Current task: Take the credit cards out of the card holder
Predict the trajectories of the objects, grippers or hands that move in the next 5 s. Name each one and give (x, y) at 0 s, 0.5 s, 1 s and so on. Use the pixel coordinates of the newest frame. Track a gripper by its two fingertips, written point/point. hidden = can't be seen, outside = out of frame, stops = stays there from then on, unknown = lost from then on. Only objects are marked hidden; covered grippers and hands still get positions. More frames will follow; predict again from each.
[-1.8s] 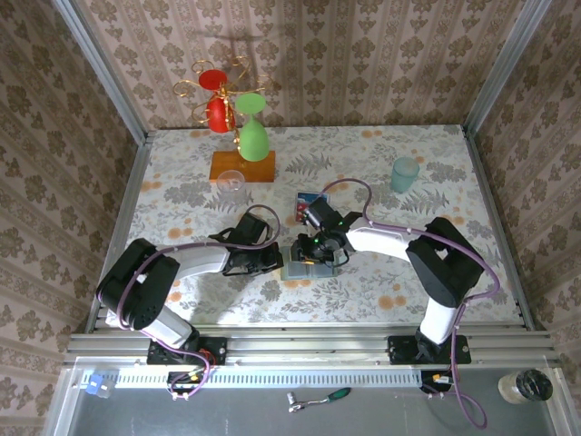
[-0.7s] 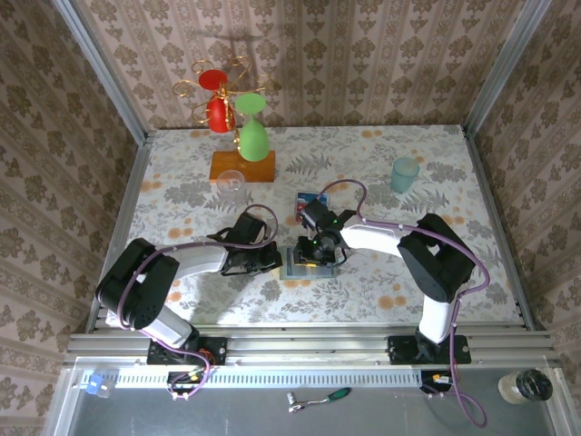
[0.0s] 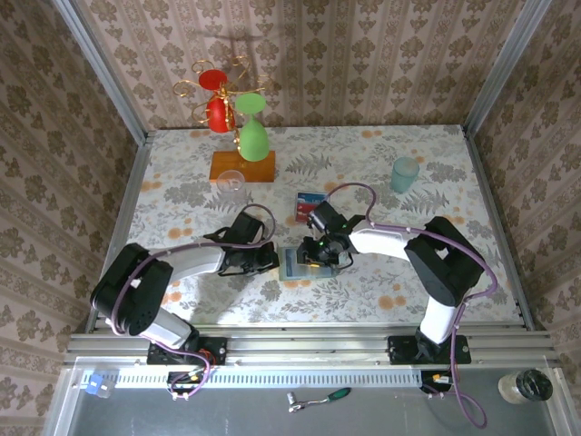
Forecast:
robot's left gripper: (277, 264)/(277, 264) (284, 255)/(286, 255) (289, 258)/(295, 255) (289, 258)/(296, 255) (292, 259)/(297, 257) (290, 260)/(297, 257) (289, 261)/(295, 258) (293, 259)/(297, 257) (297, 255)/(300, 253) (309, 252)/(313, 251) (319, 255)/(327, 252)
robot's right gripper: (300, 261)/(308, 262) (301, 260)/(308, 262) (302, 259)/(309, 261) (302, 259)/(308, 261) (302, 258)/(308, 261) (303, 259)/(308, 261) (303, 259)/(308, 261) (303, 258)/(307, 261) (305, 253)/(310, 255) (317, 241)/(321, 243) (324, 242)/(329, 245)

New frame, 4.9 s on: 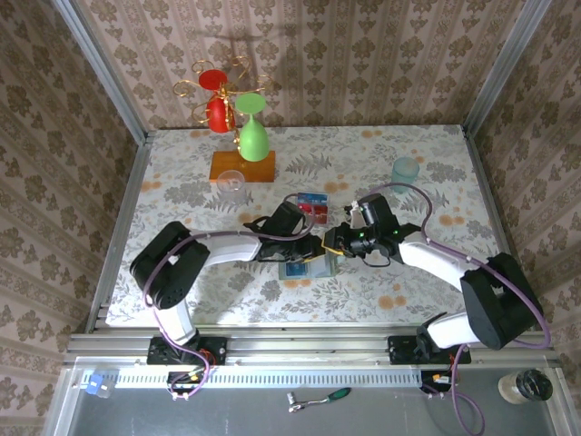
robot's left gripper: (317, 255)/(324, 252) (322, 256)/(329, 253) (310, 250)/(316, 247) (289, 254)/(293, 252) (287, 258)/(287, 258) (284, 261)/(285, 261) (285, 261)/(285, 261) (285, 261)/(285, 261) (285, 261)/(285, 261) (284, 261)/(284, 261) (288, 258)/(288, 258)
robot's right gripper: (323, 243)/(328, 246) (325, 243)/(330, 246) (324, 245)/(329, 248) (310, 254)/(316, 257) (302, 256)/(307, 258) (298, 256)/(303, 259) (299, 259)/(305, 261) (298, 260)/(303, 261) (298, 260)/(303, 262) (300, 260)/(306, 262) (302, 257)/(308, 258)

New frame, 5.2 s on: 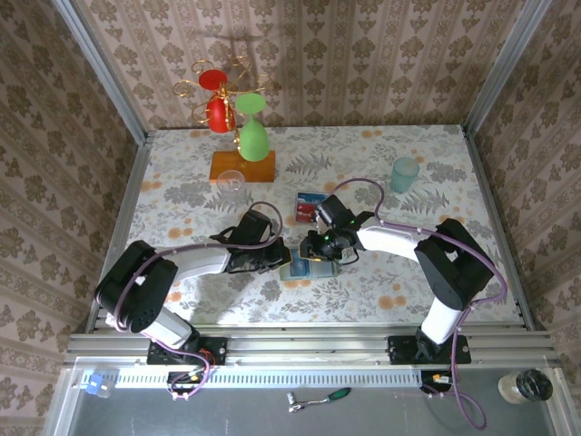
blue credit card: (300, 263) (300, 263) (300, 263) (299, 263) (299, 263) (299, 262) (299, 262) (299, 262) (305, 260) (312, 258) (318, 250)
robot's right gripper: (302, 255)/(308, 256) (304, 257)/(311, 258) (304, 257)/(311, 258) (304, 257)/(311, 259) (303, 260)/(310, 261) (302, 261)/(307, 262) (304, 260)/(306, 261) (306, 259)/(307, 259) (311, 256)/(312, 257) (317, 255)/(317, 255) (321, 248)/(321, 248)

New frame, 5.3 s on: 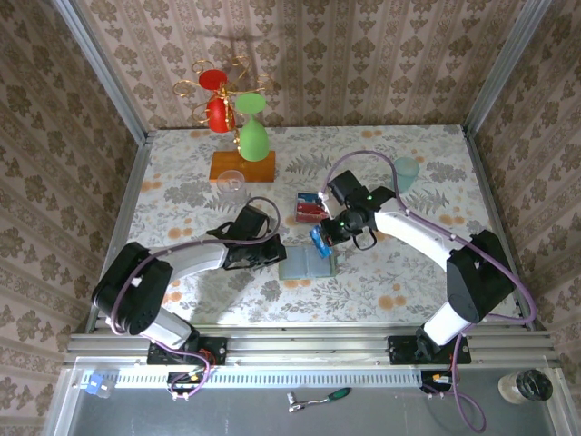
blue credit card: (320, 242) (327, 232) (323, 217) (317, 198) (315, 193) (313, 195) stops
robot's left gripper: (285, 256)/(285, 256) (281, 250)/(281, 250) (277, 250)/(277, 250) (272, 253)/(272, 253) (269, 254)/(269, 254) (266, 255)/(266, 254) (265, 255)/(265, 255) (270, 254)/(270, 254) (282, 262)/(282, 262) stops
robot's right gripper: (324, 239)/(324, 239) (330, 228)/(330, 228) (325, 215)/(325, 215) (319, 193)/(319, 193) (316, 188)/(316, 188) (315, 192)/(315, 192) (313, 190)/(315, 183) (308, 201)/(313, 196) (310, 247)/(314, 247) (294, 261)/(300, 261) (288, 266)/(292, 267)

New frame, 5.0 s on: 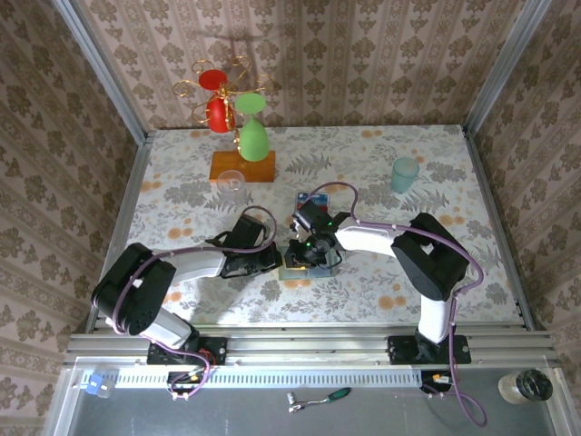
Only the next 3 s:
robot's left gripper: (281, 263)/(281, 262) (279, 263)/(279, 263) (266, 255)/(267, 254) (186, 236)/(217, 226) (157, 231)/(190, 225) (167, 216)/(198, 212) (176, 205)/(207, 205)
robot's right gripper: (288, 267)/(292, 267) (293, 267)/(297, 268) (294, 254)/(301, 254) (341, 222)/(373, 221) (383, 202)/(415, 201) (390, 205)/(421, 206) (388, 199)/(419, 199)

